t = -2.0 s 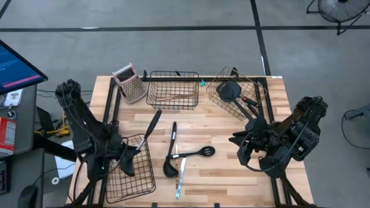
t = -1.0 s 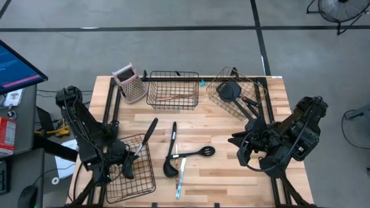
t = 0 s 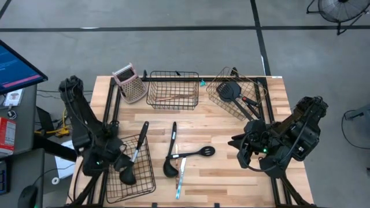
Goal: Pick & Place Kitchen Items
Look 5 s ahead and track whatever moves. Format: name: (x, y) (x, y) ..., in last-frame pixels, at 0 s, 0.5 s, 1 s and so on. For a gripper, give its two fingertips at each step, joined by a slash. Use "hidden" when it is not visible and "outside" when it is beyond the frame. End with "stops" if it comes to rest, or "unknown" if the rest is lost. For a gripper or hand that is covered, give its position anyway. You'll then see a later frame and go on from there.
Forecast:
robot's left gripper: (130, 159)/(133, 164) (128, 163)/(127, 165) (128, 160)/(123, 162) (132, 135)/(123, 139) (139, 115)/(135, 123) (132, 115)/(125, 122) (131, 126)/(124, 134) (157, 126)/(155, 134) (185, 131)/(185, 139) (190, 140)/(191, 149) (189, 146)/(190, 155)
robot's right gripper: (229, 142)/(232, 138) (229, 142)/(232, 138) (229, 142)/(232, 138) (229, 142)/(232, 138) (228, 141)/(231, 137) (210, 138)/(213, 133) (197, 152)/(200, 141) (209, 153)/(213, 143) (217, 151)/(221, 140) (218, 154)/(222, 143) (218, 154)/(222, 143)

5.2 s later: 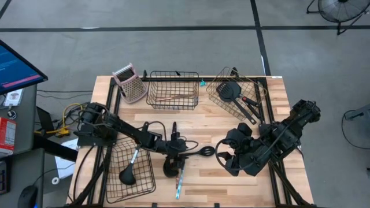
black slotted spoon: (194, 153) (194, 153) (193, 151) (198, 142) (191, 118) (177, 101) (169, 96) (165, 95) (159, 99) (146, 111) (149, 137)
robot's left gripper: (188, 149)/(189, 158) (186, 150)/(187, 158) (183, 153)/(183, 155) (186, 145)/(187, 148) (181, 125)/(181, 127) (168, 113)/(169, 114) (161, 110)/(161, 112) (159, 110)/(159, 111) (152, 116)/(151, 118) (133, 129)/(130, 130) (127, 149)/(124, 149)
robot's right gripper: (218, 154)/(222, 143) (218, 154)/(223, 143) (218, 154)/(222, 144) (218, 154)/(222, 143) (212, 146)/(217, 135) (215, 146)/(219, 134) (235, 129)/(238, 117) (247, 113)/(251, 101) (248, 112)/(252, 102) (241, 130)/(238, 120) (230, 130)/(225, 121)

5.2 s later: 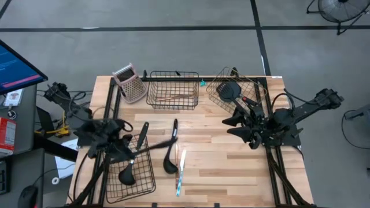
black slotted spoon: (151, 148) (148, 151) (144, 154) (142, 153) (135, 151) (127, 158) (120, 167) (119, 170) (119, 170) (117, 179) (117, 179)
robot's left gripper: (132, 159)/(130, 159) (130, 166)/(129, 168) (125, 162)/(124, 163) (121, 157)/(120, 158) (118, 153)/(118, 155) (109, 159)/(108, 160) (104, 163)/(104, 165) (104, 165)/(104, 168) (109, 161)/(108, 168) (122, 165)/(120, 170) (151, 140)/(146, 144)
robot's right gripper: (227, 131)/(223, 122) (227, 129)/(223, 120) (238, 118)/(231, 112) (251, 117)/(242, 109) (252, 110)/(245, 103) (249, 112)/(243, 104) stops

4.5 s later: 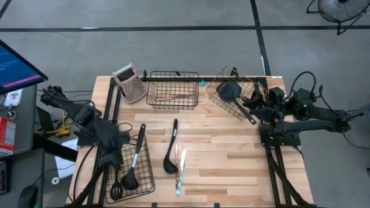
black plastic ladle: (171, 150) (171, 150) (171, 150) (171, 150) (171, 150) (171, 150) (171, 150) (171, 150) (169, 148) (167, 146) (165, 143)
robot's left gripper: (122, 165)/(120, 170) (151, 140)/(146, 144) (174, 124)/(175, 129) (179, 126)/(184, 129) (179, 127)/(184, 130) (178, 128)/(184, 131) (174, 125)/(180, 128) (172, 126)/(178, 129) (172, 131)/(177, 134) (172, 133)/(176, 135) (178, 130)/(179, 131)

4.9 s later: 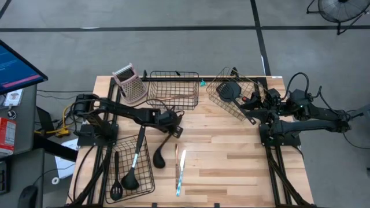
black plastic ladle: (165, 144) (167, 137) (170, 130) (172, 120) (168, 106) (164, 106) (150, 147) (140, 142) (139, 146) (139, 151) (138, 156)
robot's left gripper: (176, 130)/(177, 130) (185, 130)/(186, 130) (183, 117)/(183, 117) (175, 98)/(175, 98) (164, 81)/(165, 81) (160, 83)/(159, 83) (163, 123)/(162, 123) (147, 117)/(147, 118) (146, 128)/(146, 128) (148, 133)/(149, 134) (147, 136)/(147, 137)

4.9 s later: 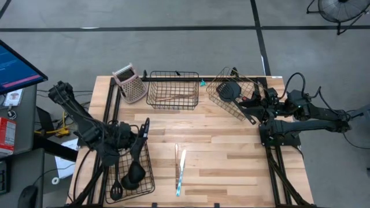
robot's left gripper: (147, 136)/(147, 137) (144, 140)/(147, 144) (142, 135)/(142, 138) (145, 112)/(142, 117) (158, 125)/(153, 132) (135, 126)/(127, 129) (129, 132)/(126, 134) (124, 136)/(123, 137) stops
robot's right gripper: (241, 110)/(238, 104) (241, 110)/(238, 104) (241, 110)/(238, 103) (240, 109)/(238, 103) (236, 110)/(233, 105) (220, 124)/(219, 120) (199, 163)/(201, 160) (186, 186)/(194, 186) (182, 174)/(191, 172) (175, 176)/(183, 173) (180, 175)/(185, 173)

